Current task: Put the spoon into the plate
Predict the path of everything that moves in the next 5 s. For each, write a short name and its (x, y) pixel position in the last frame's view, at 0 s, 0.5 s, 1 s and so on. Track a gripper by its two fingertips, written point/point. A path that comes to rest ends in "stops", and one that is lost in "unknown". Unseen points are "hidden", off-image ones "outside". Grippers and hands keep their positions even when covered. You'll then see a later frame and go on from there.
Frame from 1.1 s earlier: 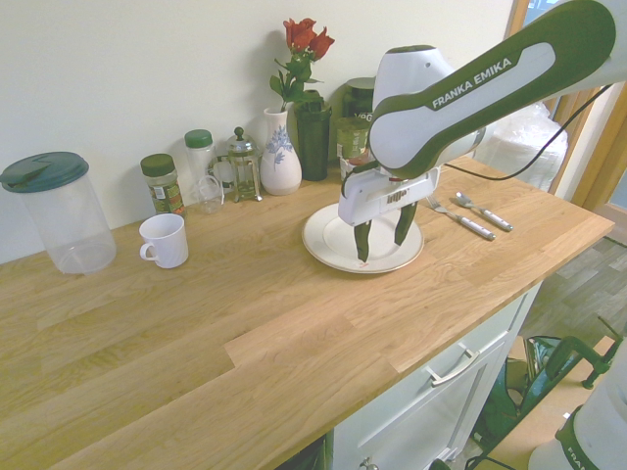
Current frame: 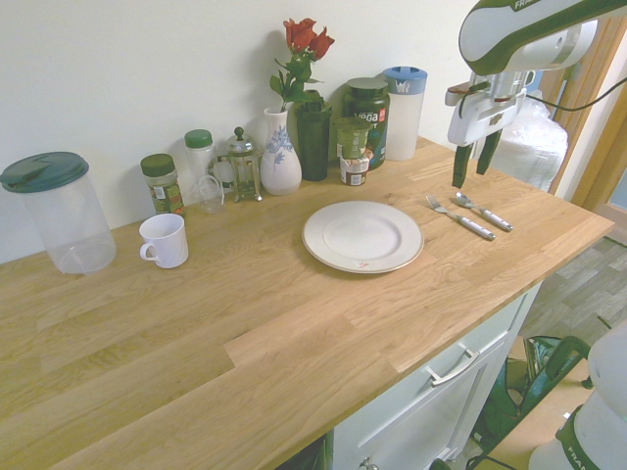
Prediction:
spoon with white handle: (484, 211) (484, 211) (484, 211) (484, 211) (485, 210) (486, 208) (472, 182) (425, 163) (373, 182) (362, 215) (355, 232)
gripper: (483, 171)/(462, 183) (511, 190)/(490, 200) (515, 202)/(493, 212) (507, 206)/(489, 213) (500, 212)/(489, 216) (493, 214)/(493, 214) (493, 183)/(492, 184) (423, 156)/(422, 156) (379, 182)/(378, 183) (369, 218)/(368, 219) (361, 242)/(360, 243)

